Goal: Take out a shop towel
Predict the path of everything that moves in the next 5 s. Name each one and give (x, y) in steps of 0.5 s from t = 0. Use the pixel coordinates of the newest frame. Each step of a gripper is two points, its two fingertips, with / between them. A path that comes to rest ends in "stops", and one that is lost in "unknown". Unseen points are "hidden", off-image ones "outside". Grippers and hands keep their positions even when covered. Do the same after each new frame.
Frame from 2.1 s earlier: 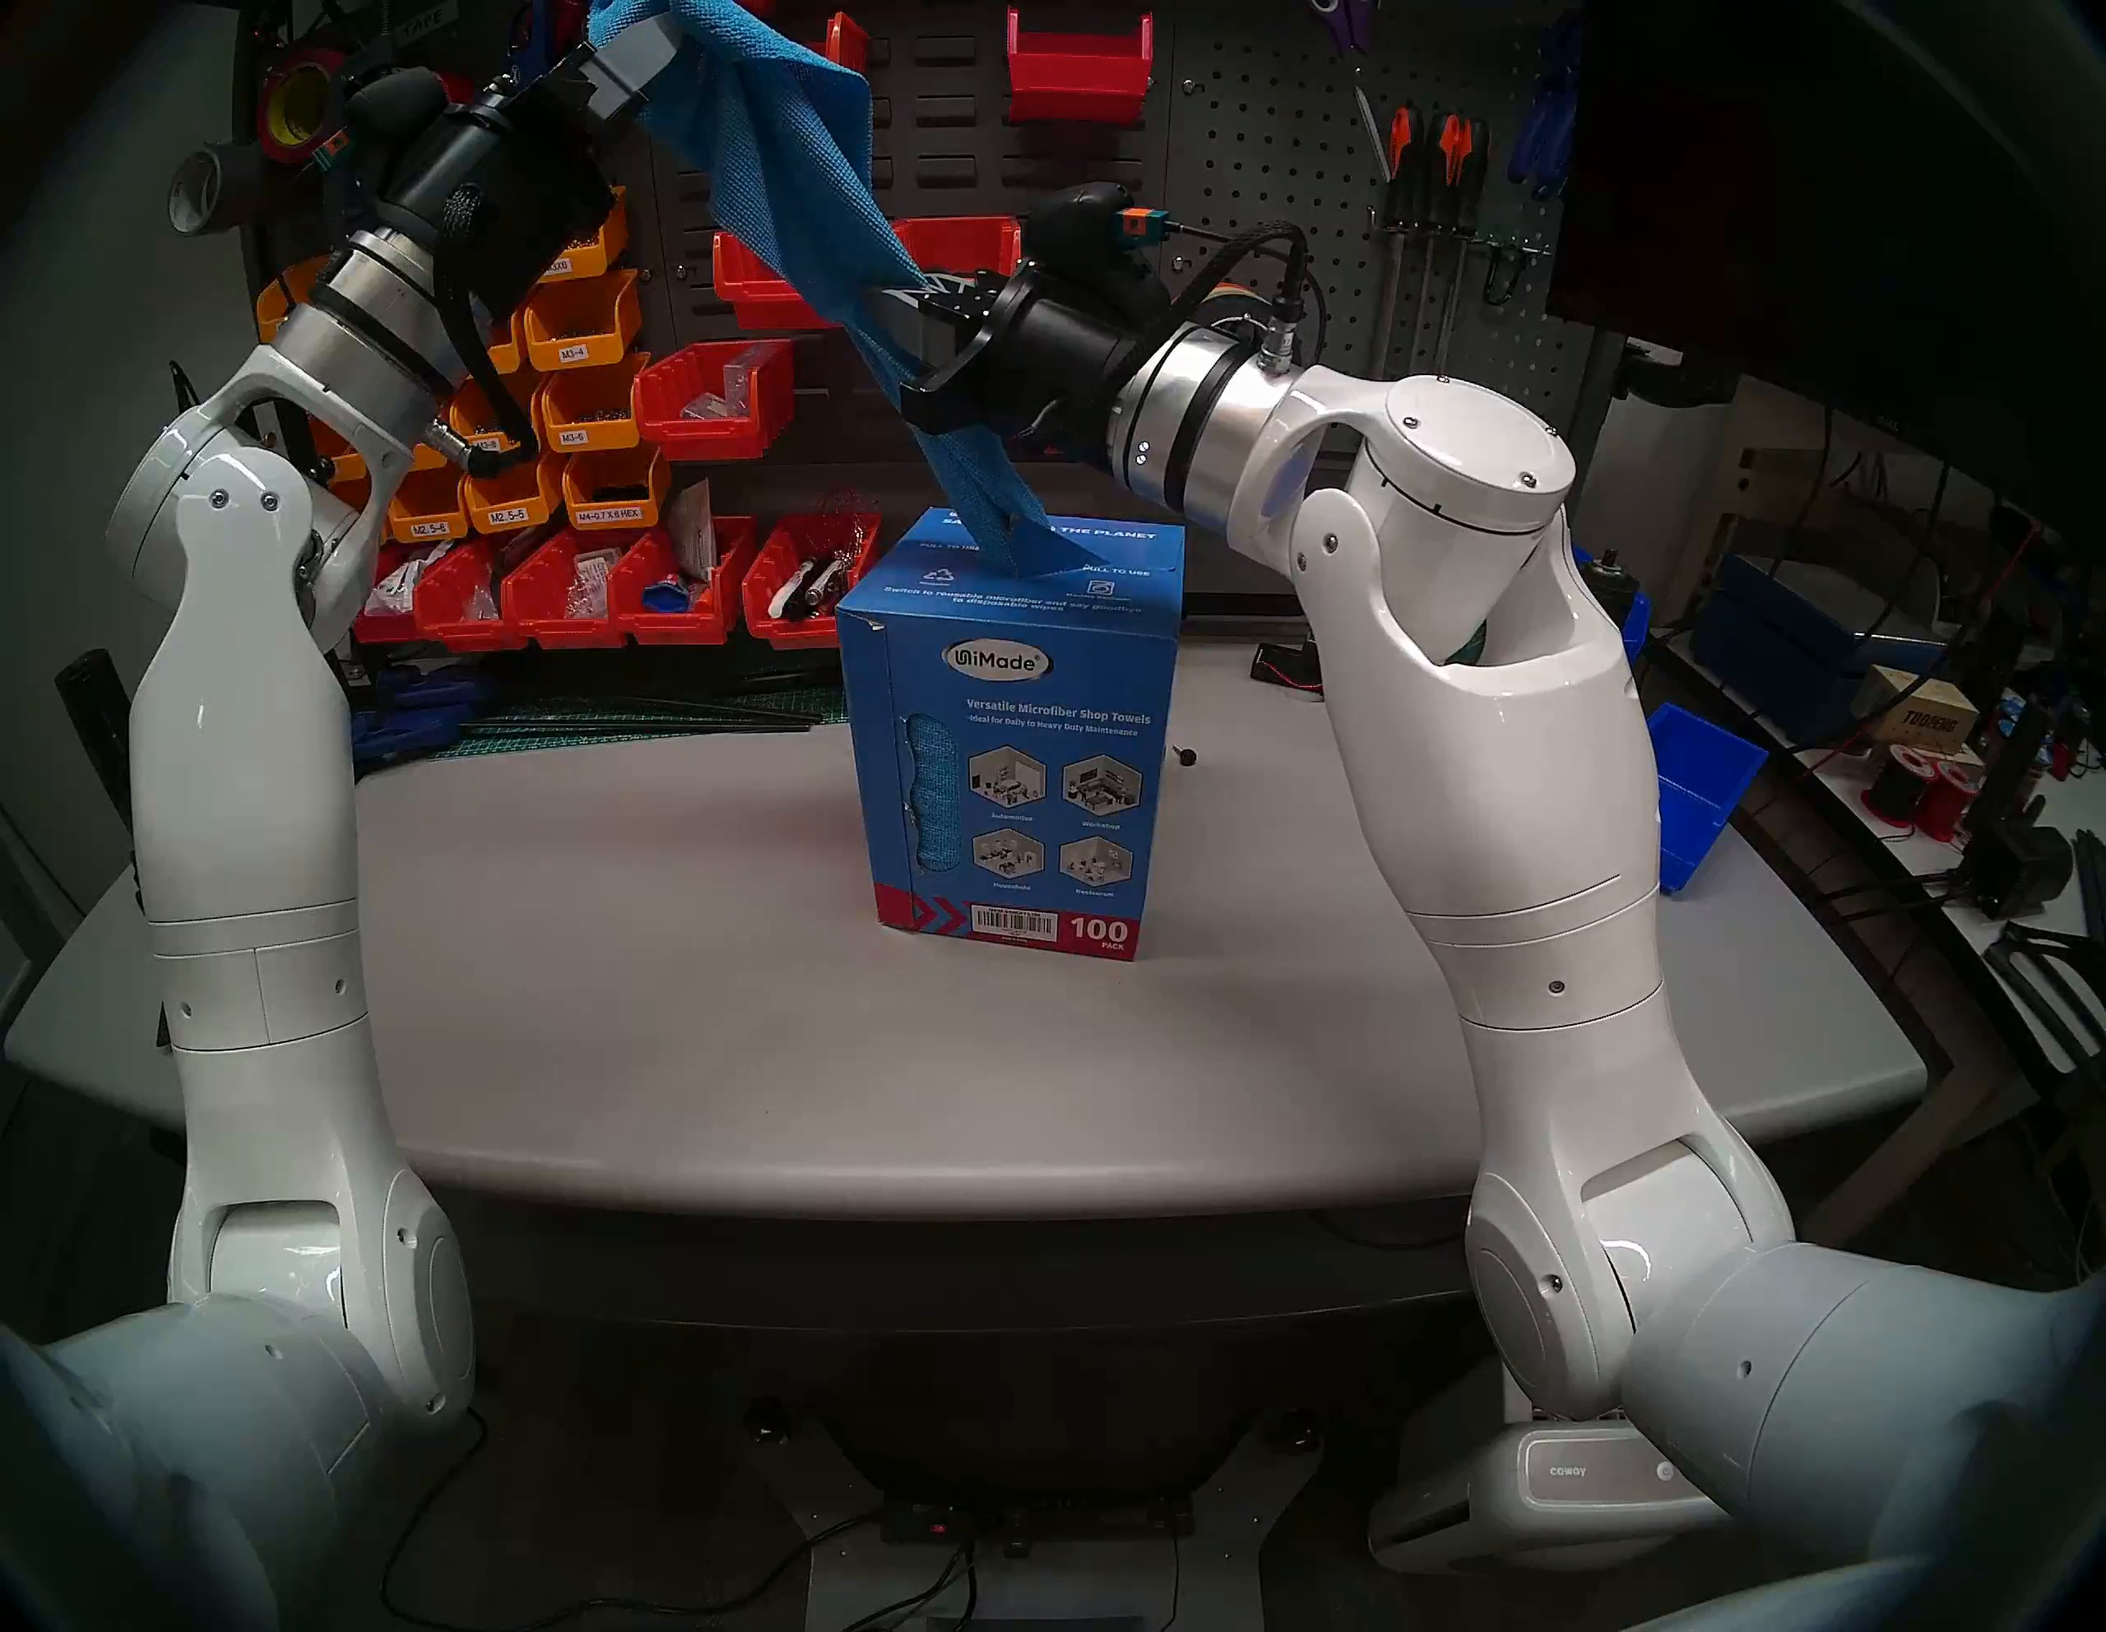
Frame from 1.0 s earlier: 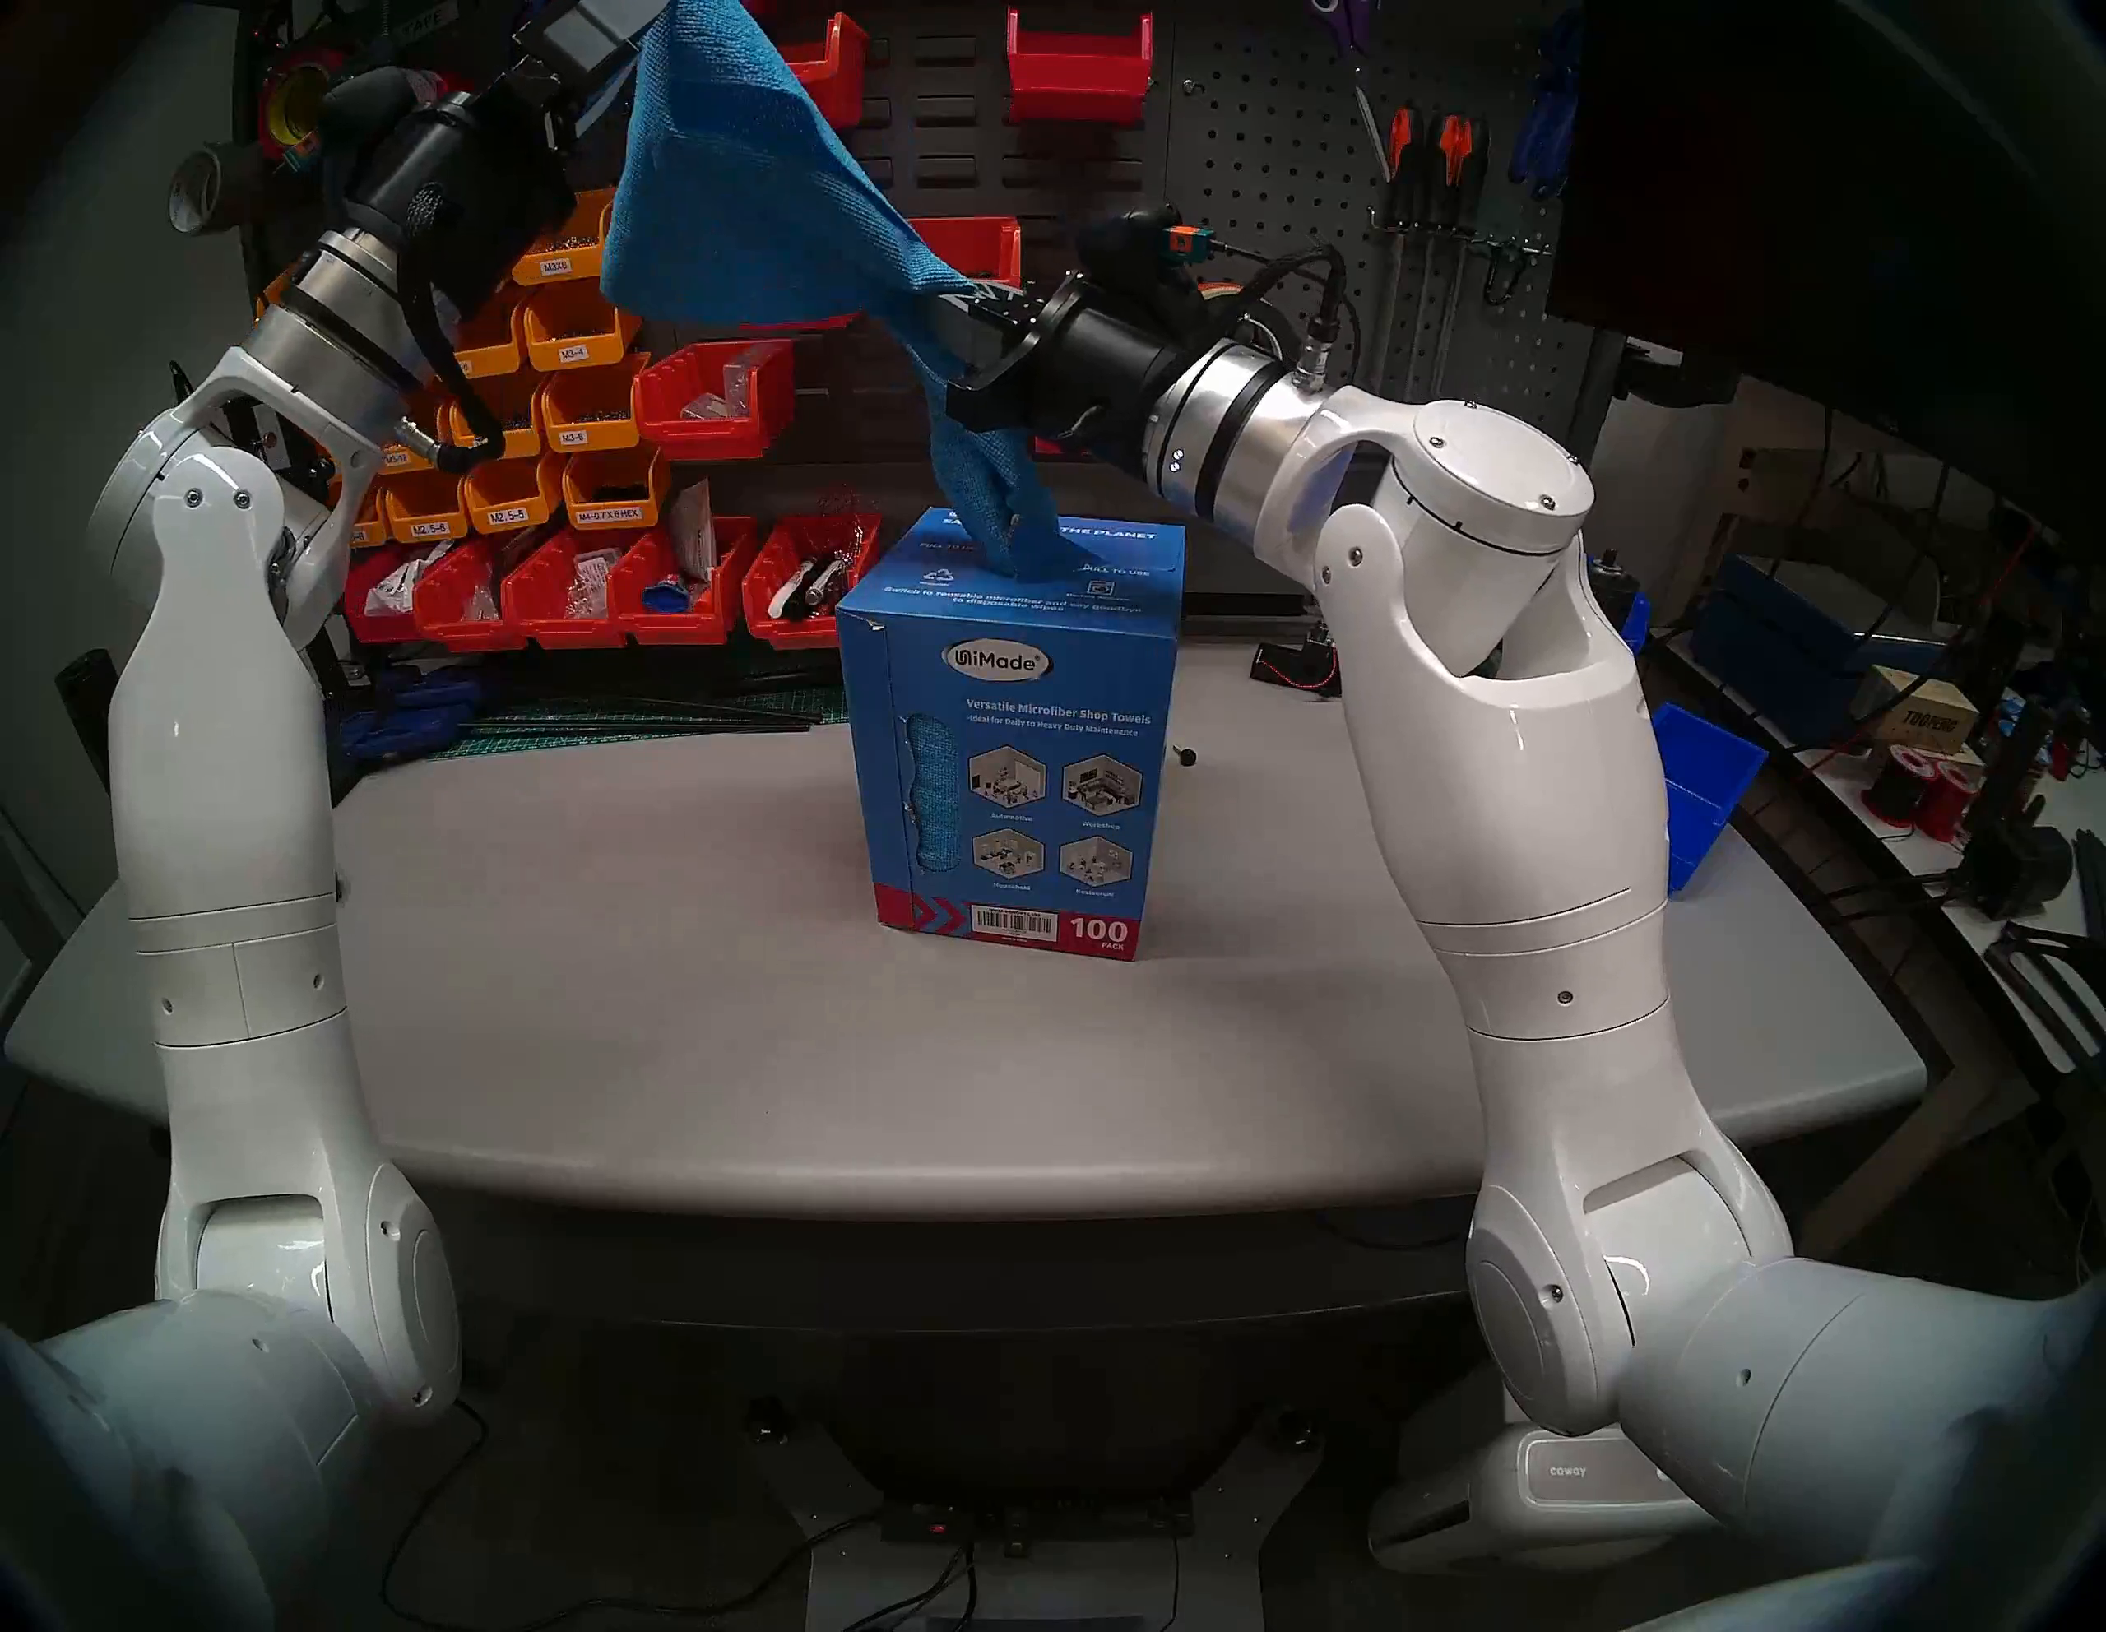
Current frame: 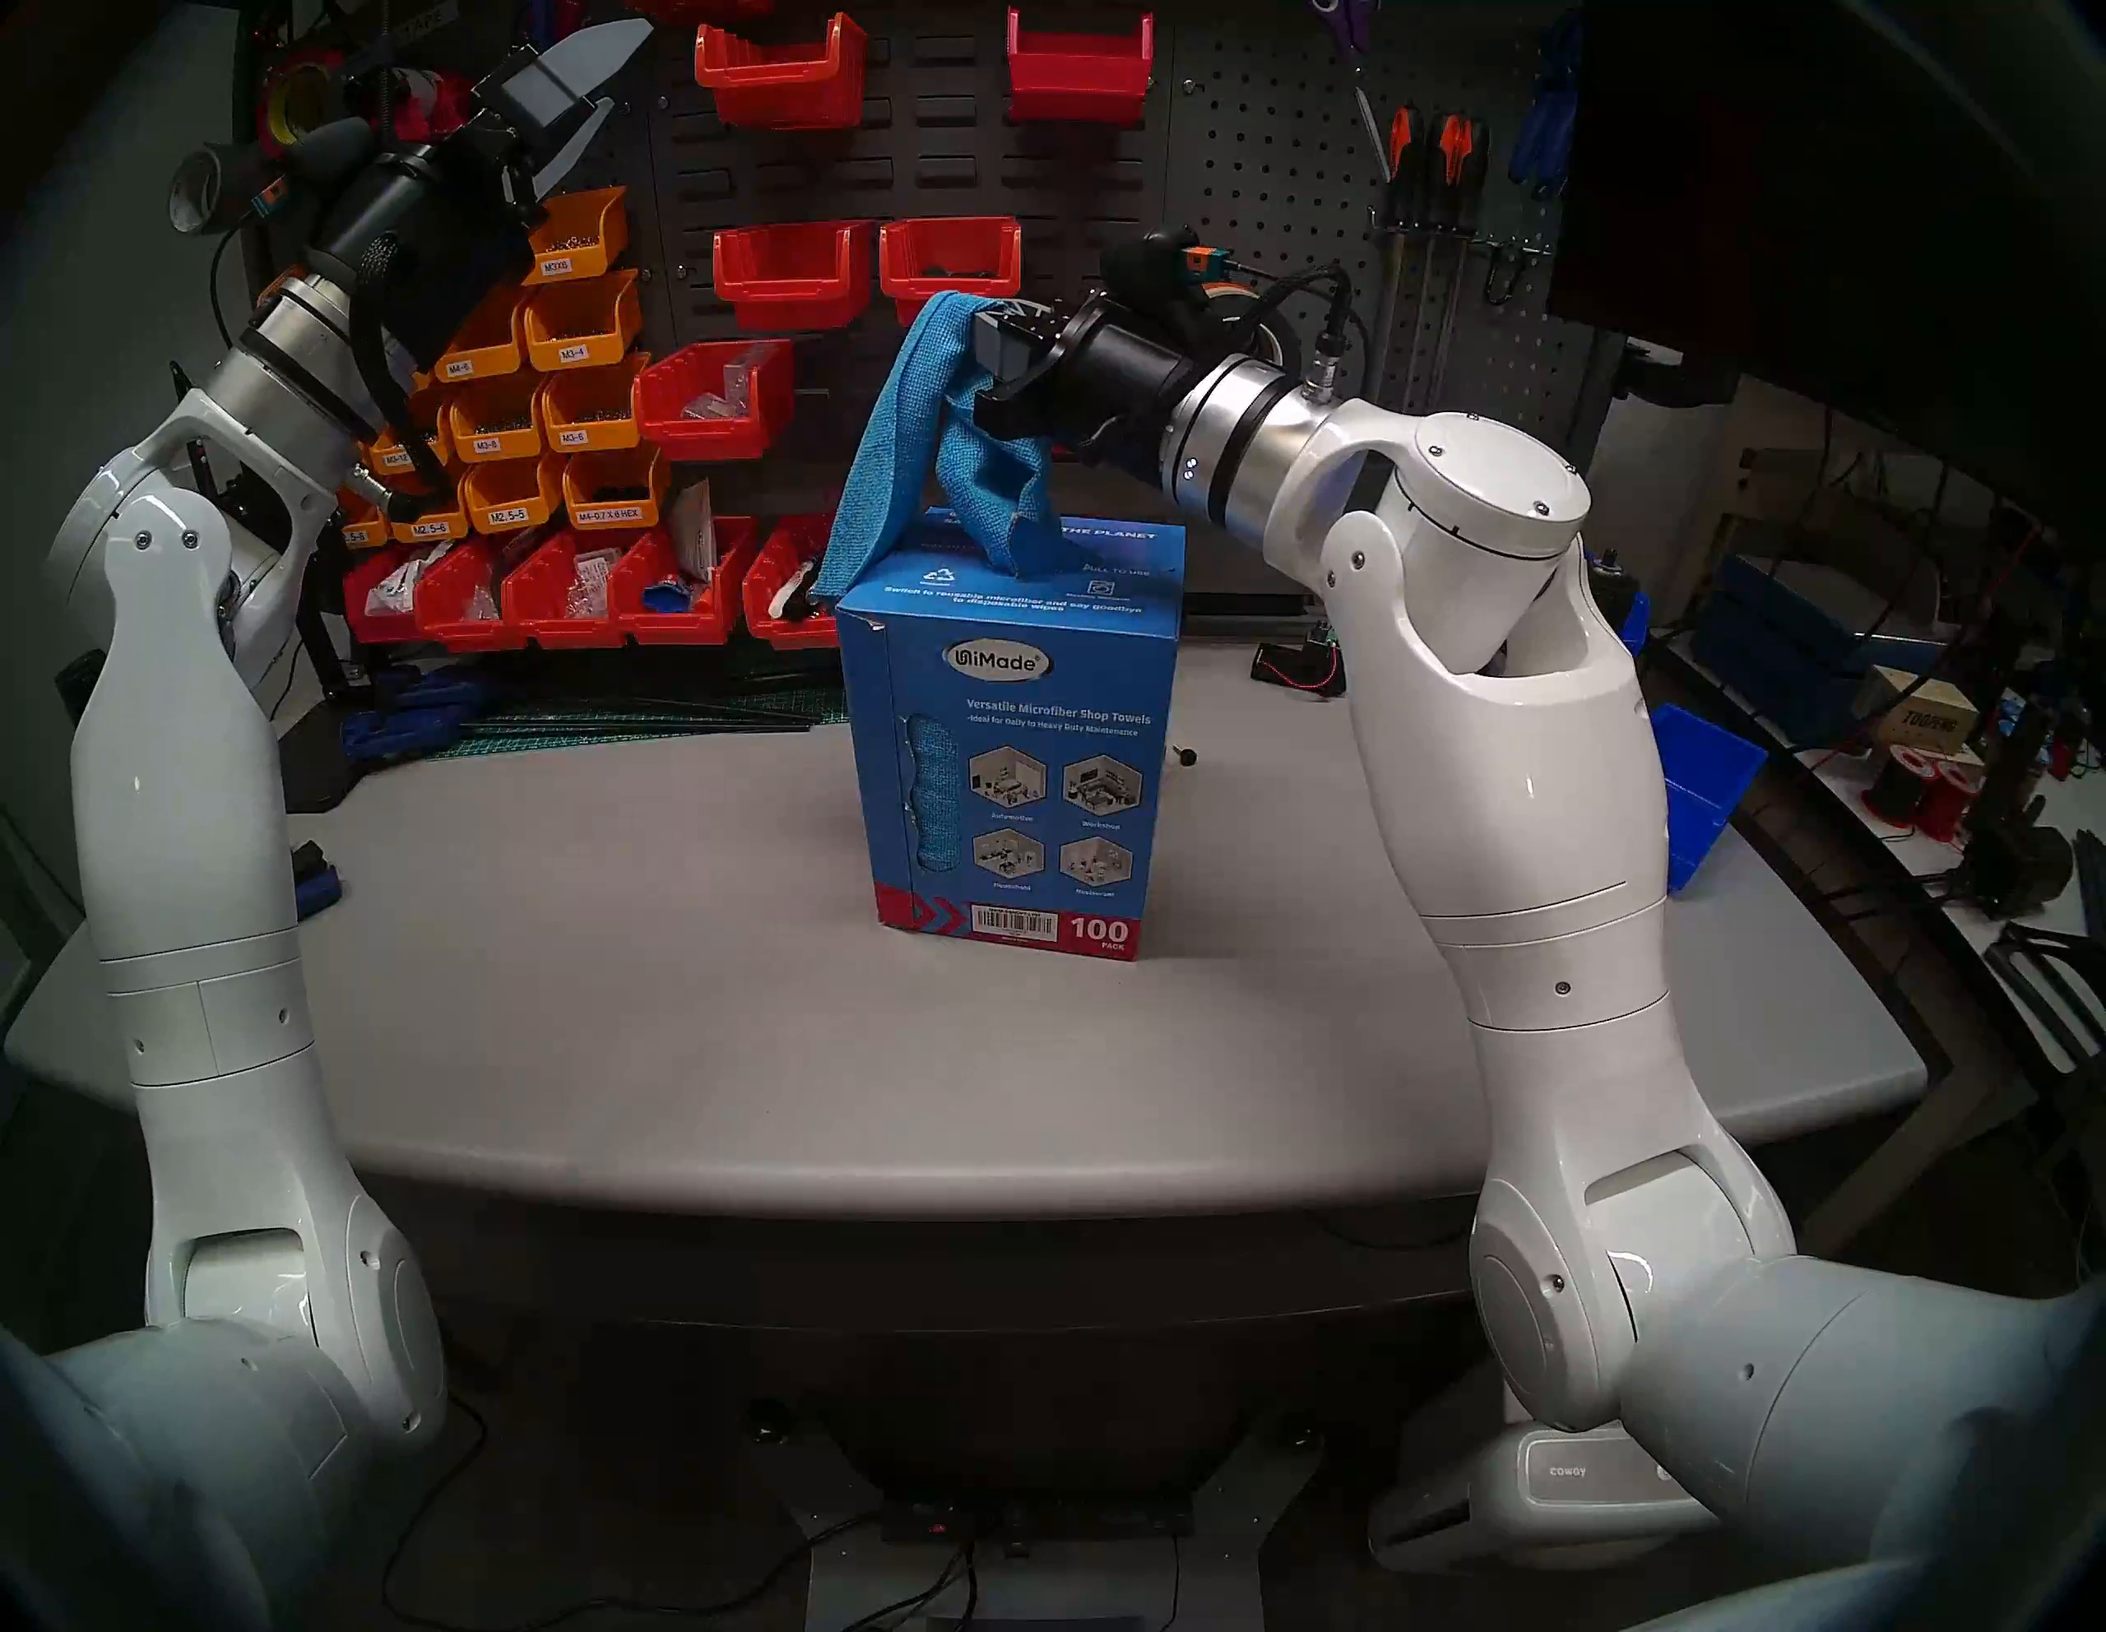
blue shop towel: (908, 421) (918, 378) (928, 342) (918, 303) (911, 280) stops
blue shop towel: (1000, 487) (1010, 457) (1010, 434) (1010, 415) (1007, 401) stops
robot's left gripper: (546, 137)/(574, 71) (559, 133)/(585, 65) (566, 129)/(591, 61) (566, 125)/(589, 56) (572, 133)/(593, 59) (578, 144)/(595, 60) (604, 148)/(608, 59) (607, 136)/(606, 45) (609, 134)/(608, 43) (624, 134)/(622, 42) (759, 216)/(783, 141)
robot's right gripper: (1011, 331)/(1008, 332) (1024, 278)/(1021, 279) (1034, 222)/(1031, 223) (1029, 178)/(1026, 179) (1026, 151)/(1023, 152) (1035, 146)/(1032, 146) stops

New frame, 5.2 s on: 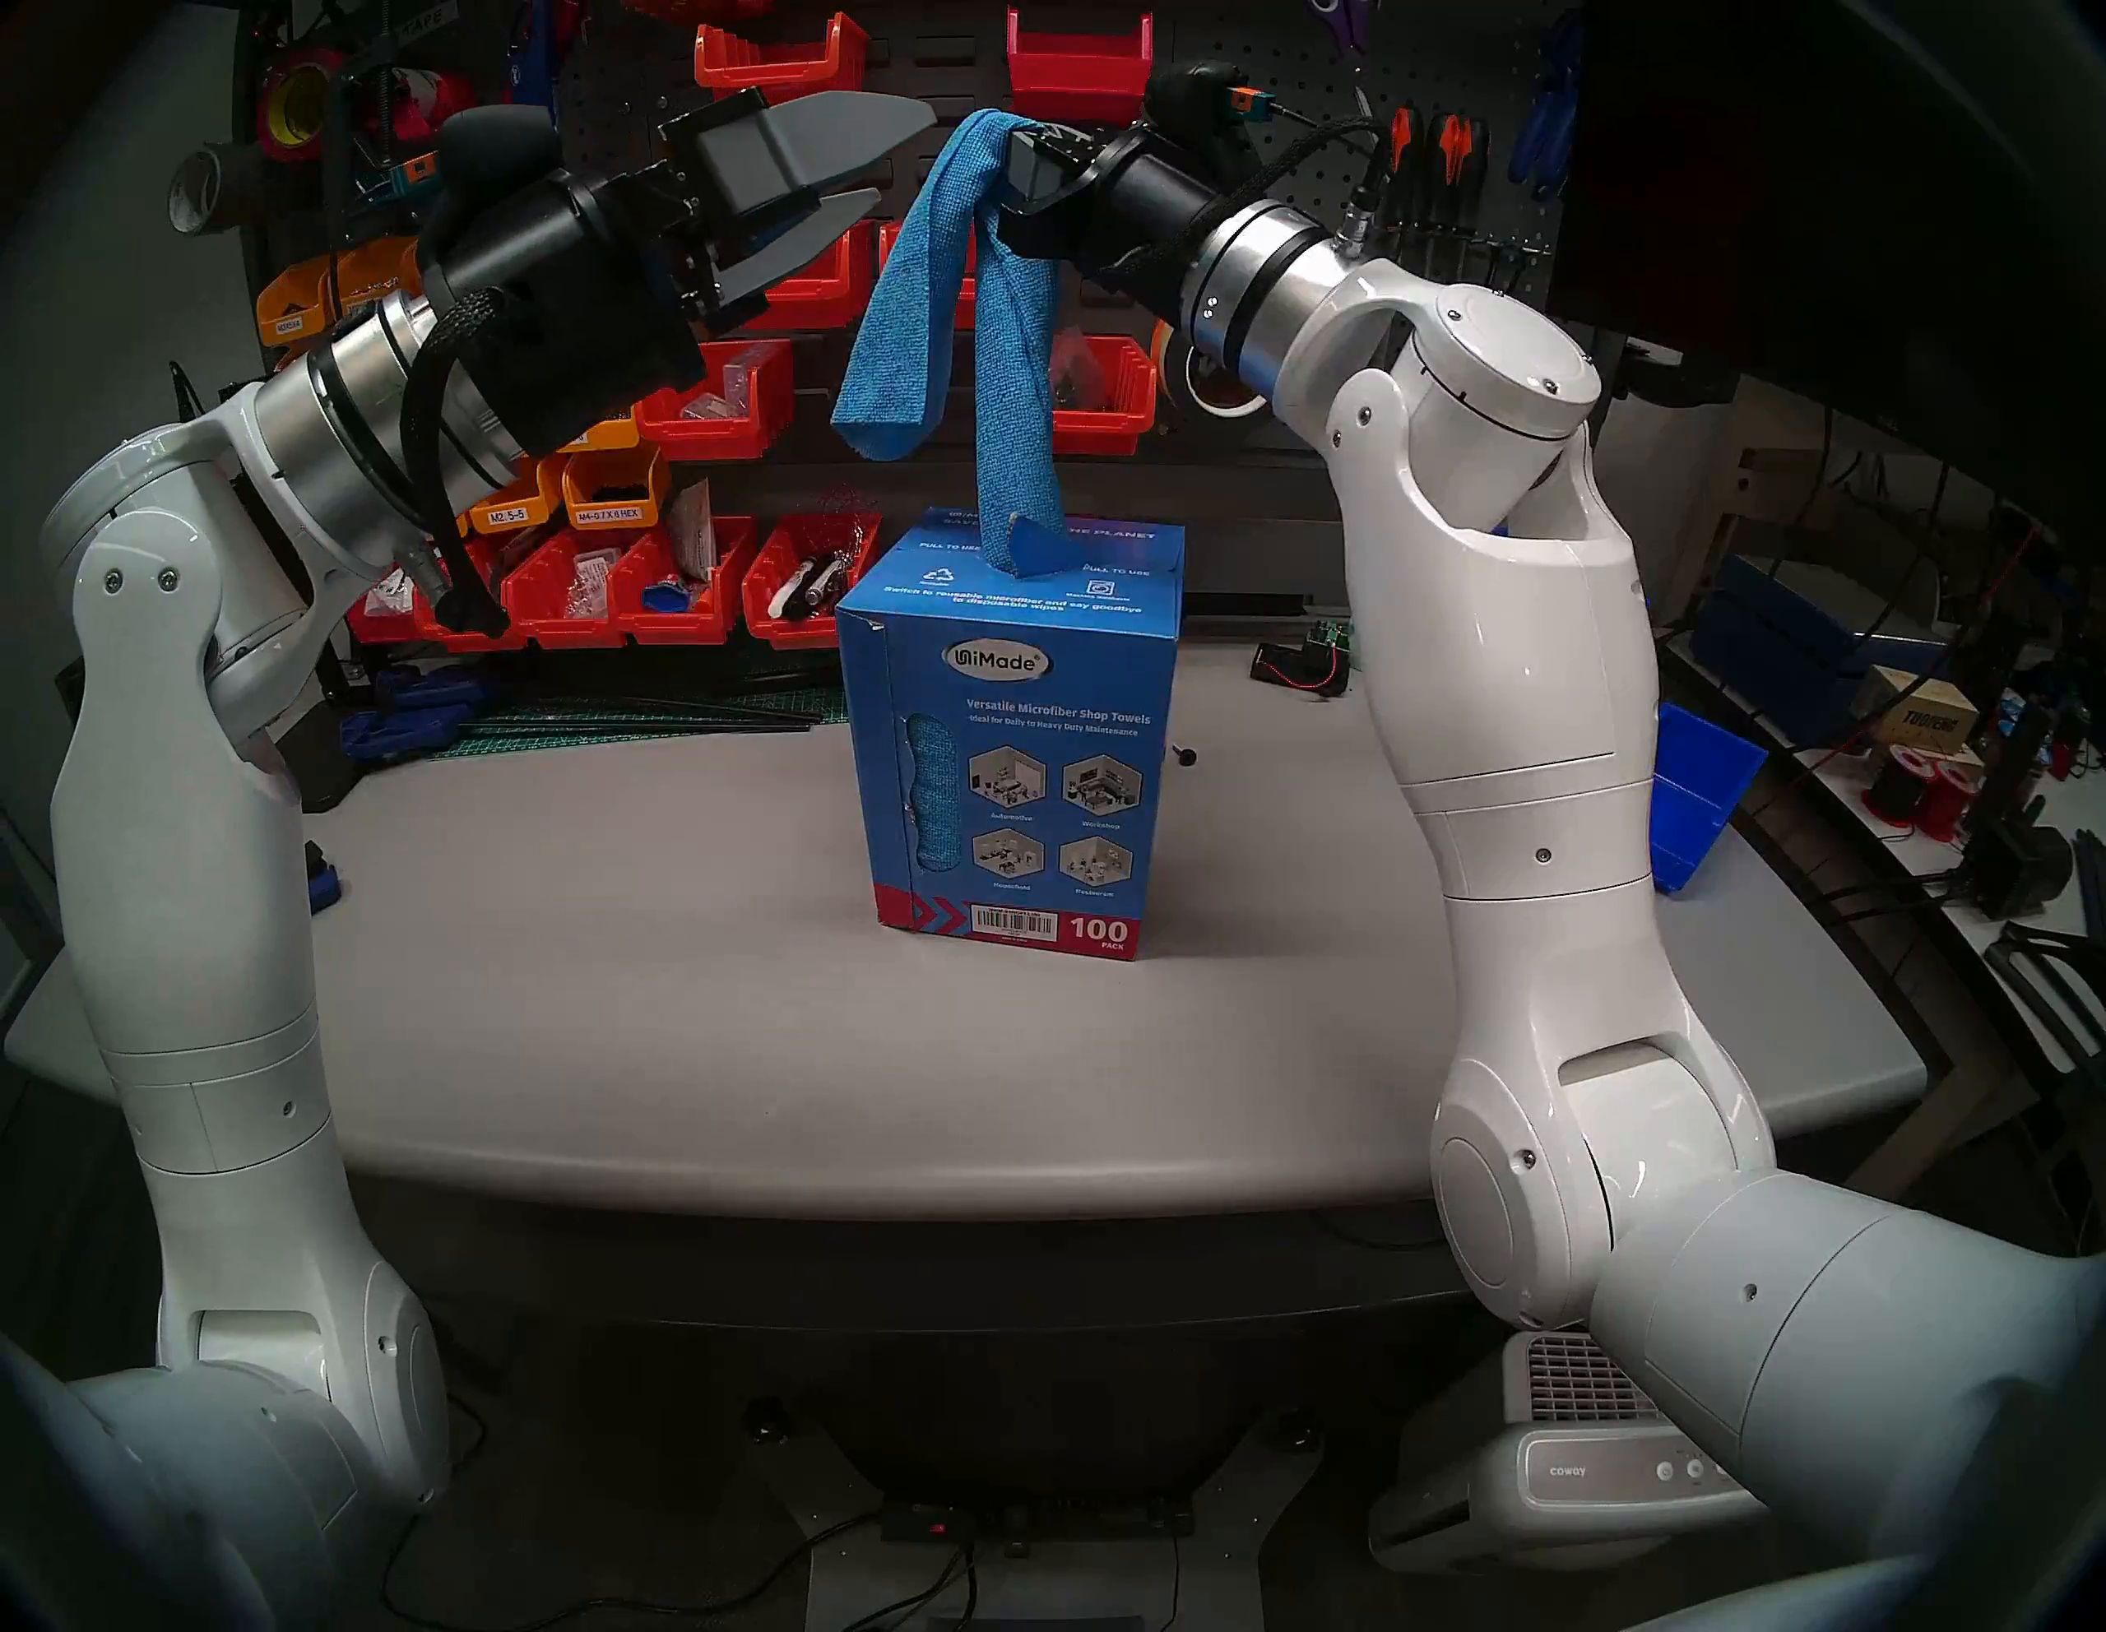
robot's left gripper: (791, 223)/(821, 153) (800, 222)/(819, 148) (791, 323)/(835, 278) (798, 322)/(848, 290) (858, 323)/(920, 299) (891, 336)/(961, 322) (889, 318)/(961, 309) (903, 286)/(975, 281) (933, 301)/(1003, 307) (965, 394)/(1033, 423) (938, 405)/(1005, 436)

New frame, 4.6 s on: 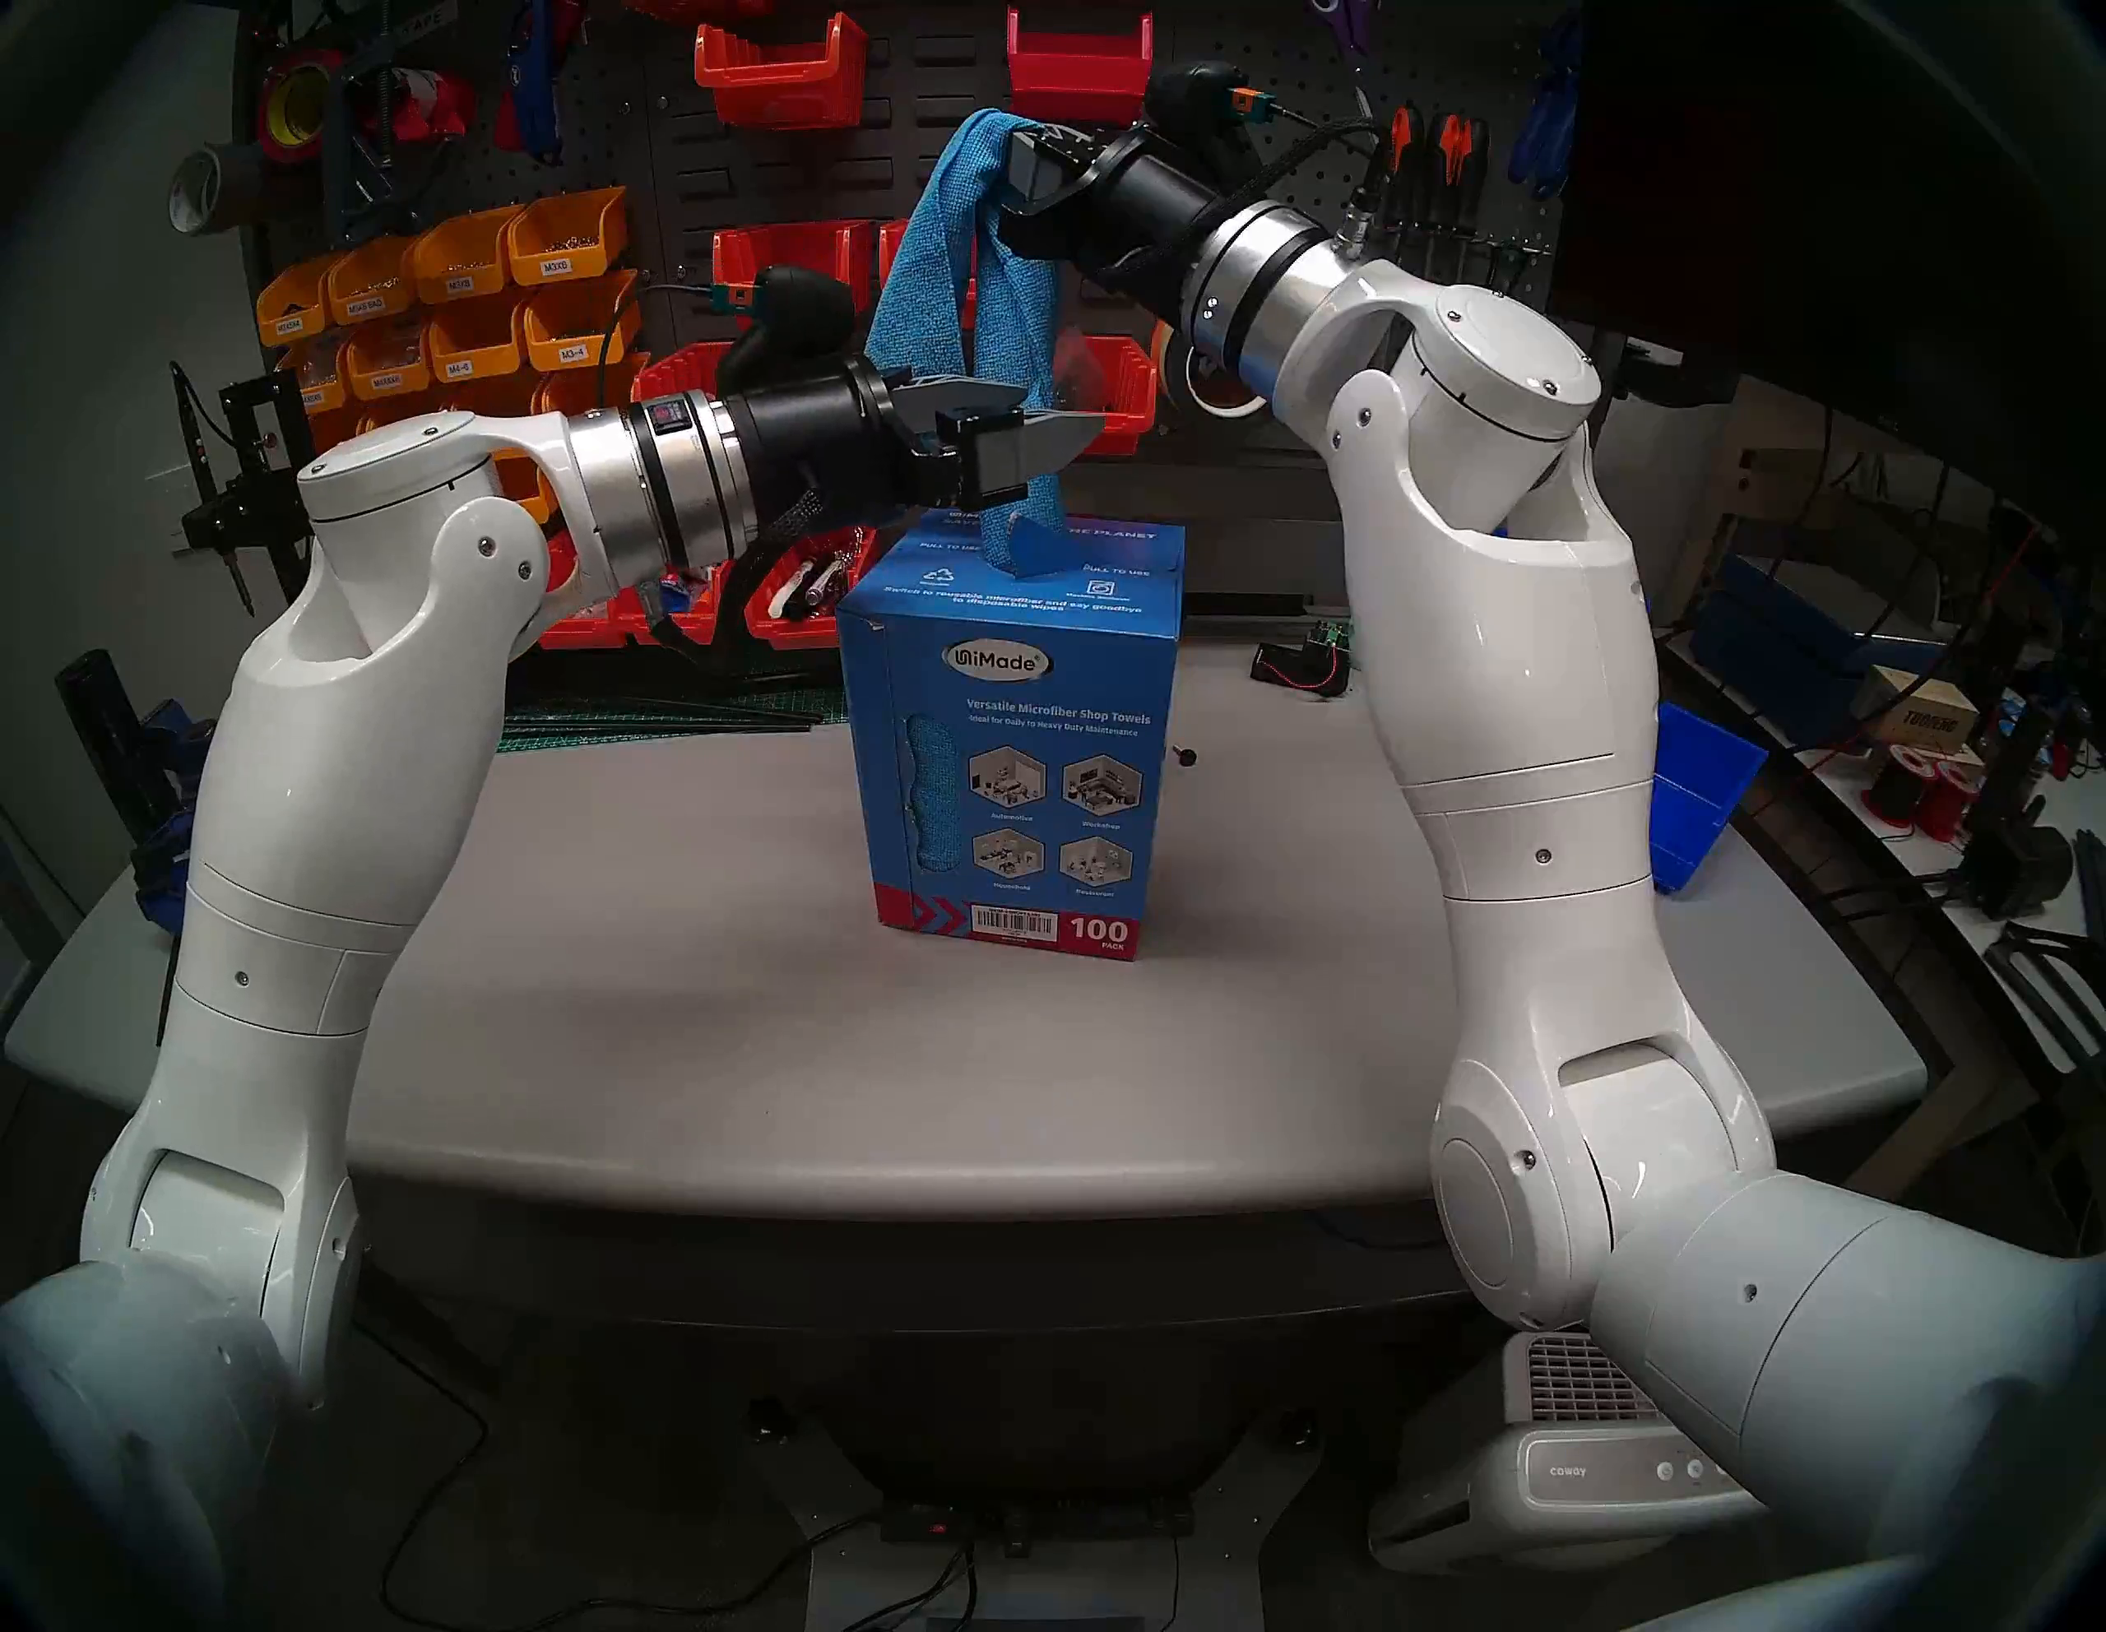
blue shop towel: (1017, 398) (1010, 398) (1010, 398) (1007, 398) (1007, 398) (1004, 399) (1006, 403) (997, 407) (979, 414) (968, 421) (964, 424)
robot's left gripper: (963, 396)/(1031, 427) (932, 405)/(998, 436) (908, 388)/(975, 420) (901, 387)/(969, 421) (933, 406)/(1004, 433) (922, 355)/(991, 375) (941, 291)/(1008, 306) (962, 277)/(965, 277) (915, 284)/(917, 284) (910, 292)/(912, 292) (899, 319)/(902, 319)
robot's right gripper: (1048, 151)/(1045, 151) (1047, 154)/(1044, 154) (1047, 153)/(1045, 154) (1048, 152)/(1045, 153) (1048, 152)/(1045, 153) (1048, 152)/(1045, 153) (1048, 152)/(1045, 153) (1044, 154)/(1041, 154) (1028, 161)/(1025, 162) (1017, 168)/(1014, 169) (1008, 179)/(1005, 180)

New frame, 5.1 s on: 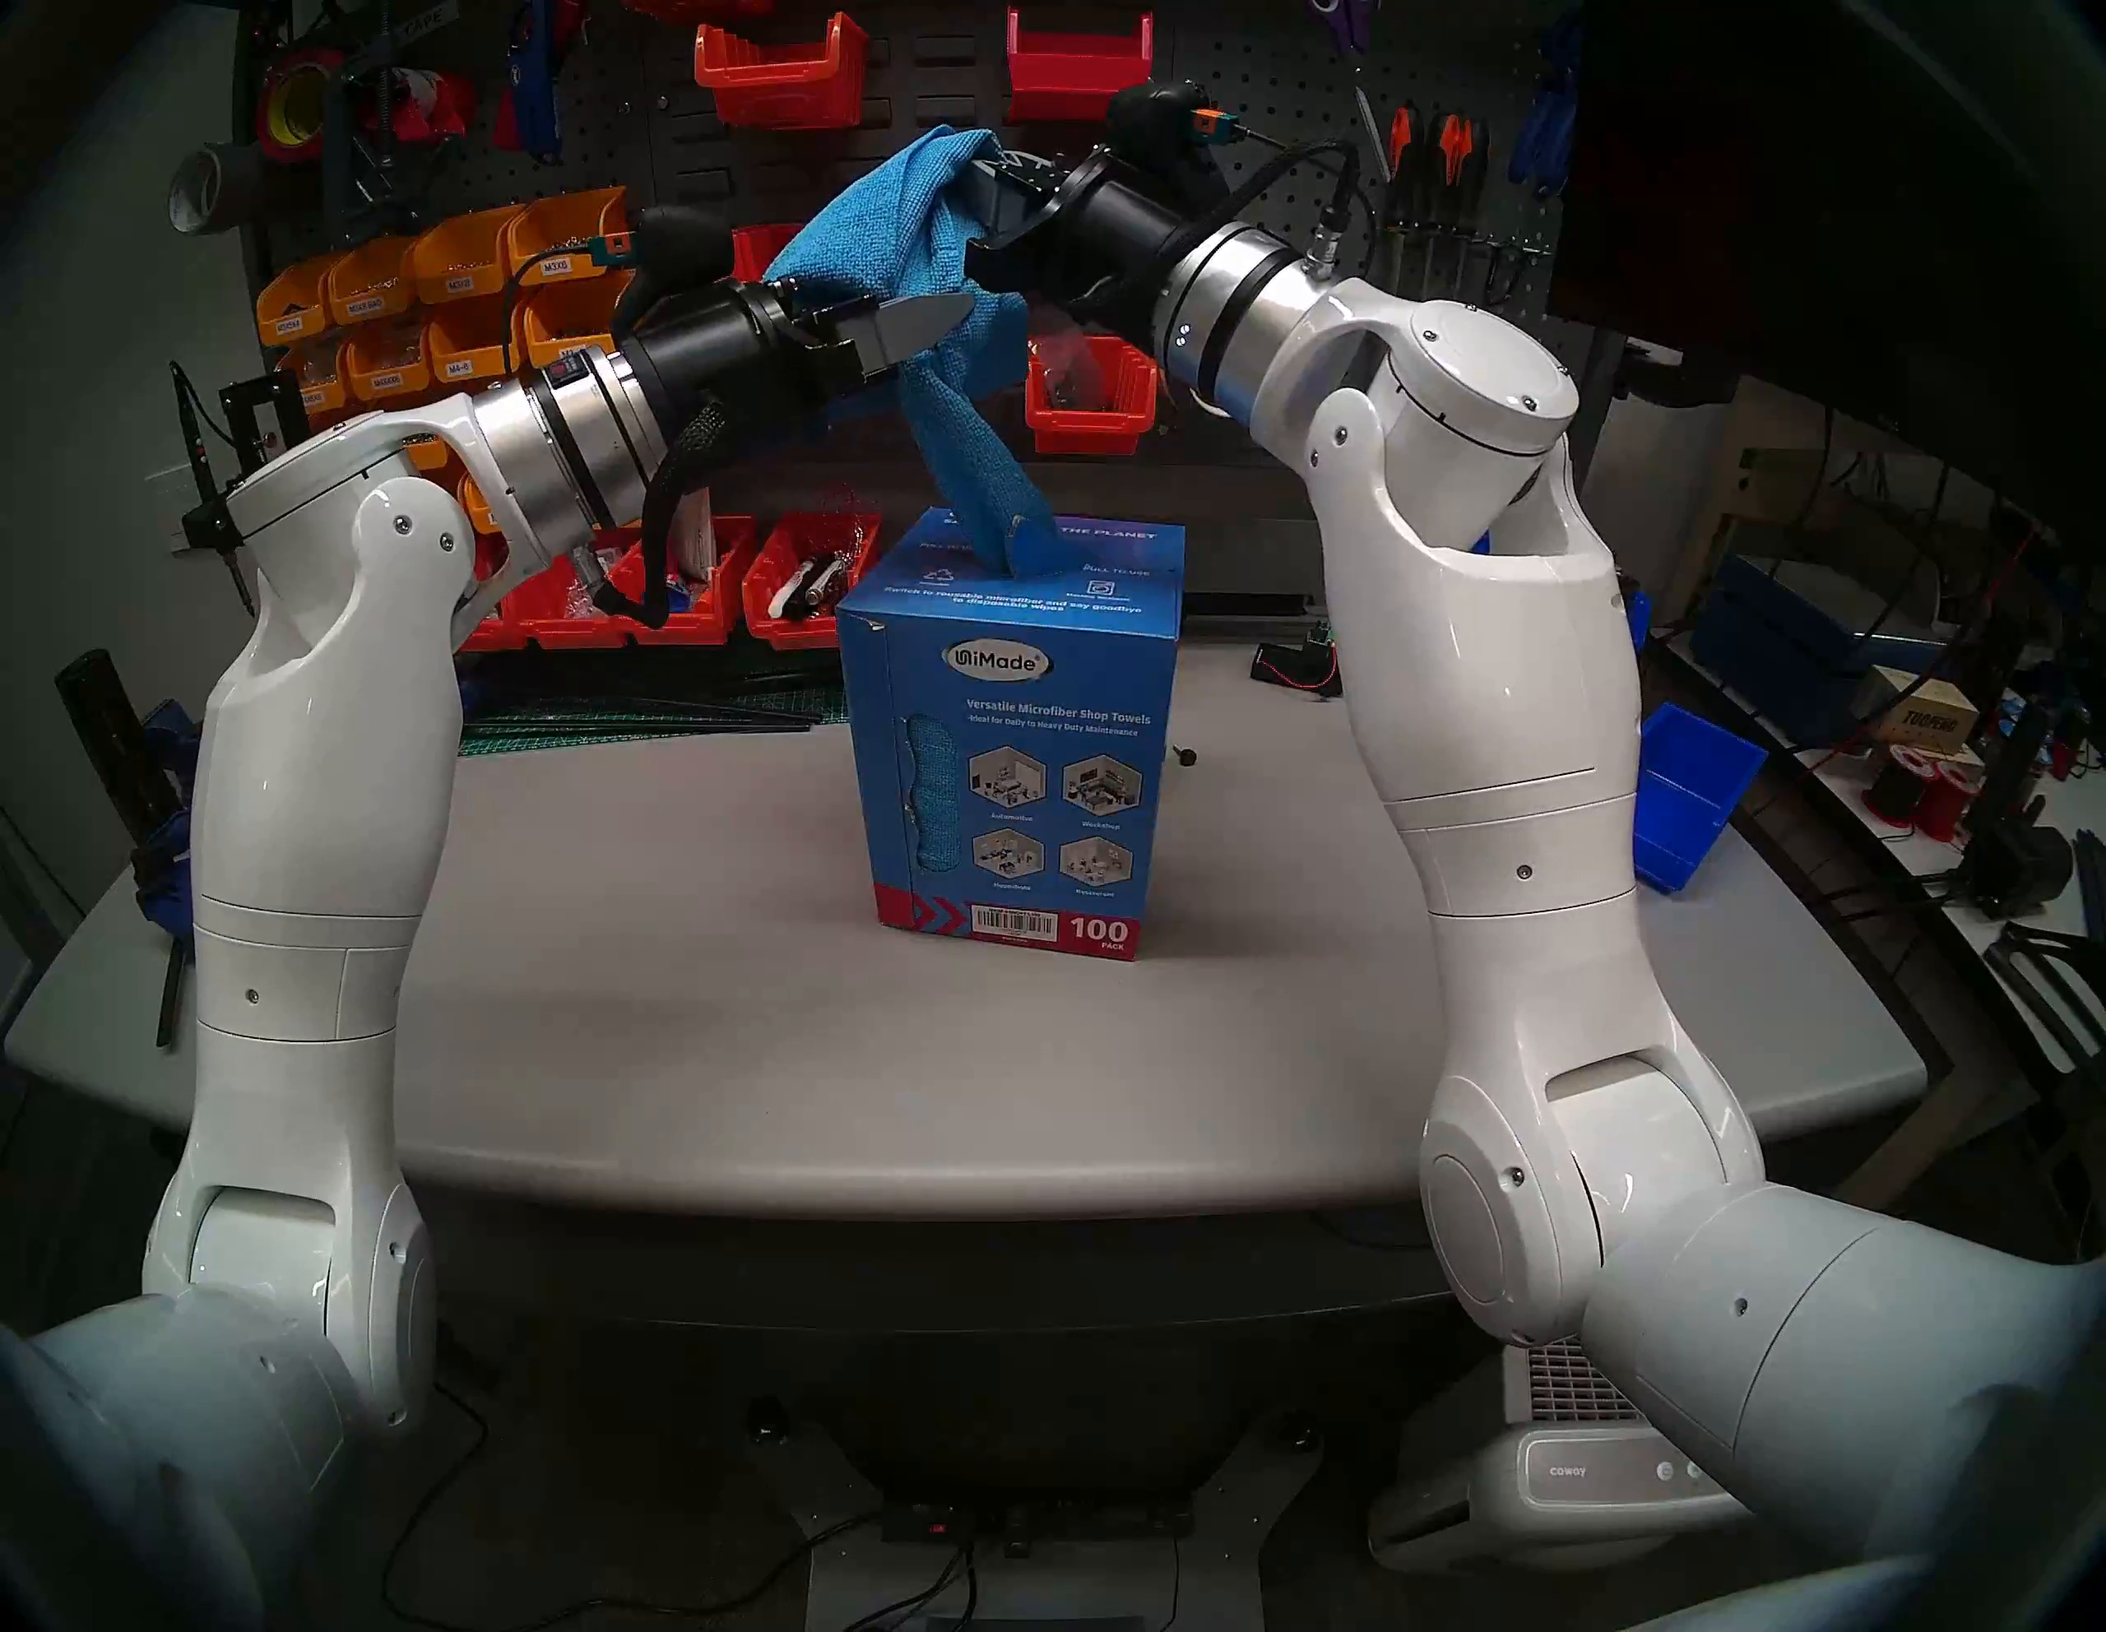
blue shop towel: (902, 257) (938, 260) (964, 253) (967, 248) (971, 243) (971, 242) (971, 241) (965, 230) (955, 207) (952, 192) (954, 178)
blue shop towel: (964, 424) (987, 428) (997, 424) (999, 420) (1000, 415) (1002, 415) (1003, 415) (1001, 408) (996, 394) stops
robot's left gripper: (904, 318)/(906, 318) (945, 318)/(947, 317) (972, 314)/(974, 314) (973, 299)/(975, 299) (973, 299)/(976, 298) (973, 298)/(976, 298) (974, 297)/(976, 297) (968, 287)/(971, 287) (958, 260)/(961, 260) stops
robot's right gripper: (1010, 179)/(1007, 180) (1029, 176)/(1027, 176) (1046, 169)/(1044, 170) (1049, 162)/(1046, 162) (1049, 160)/(1046, 161) (1049, 160)/(1046, 160) (1049, 160)/(1046, 160) (1055, 147)/(1053, 147) (1058, 113)/(1055, 114) (1058, 105)/(1055, 106) (1081, 82)/(1078, 83)

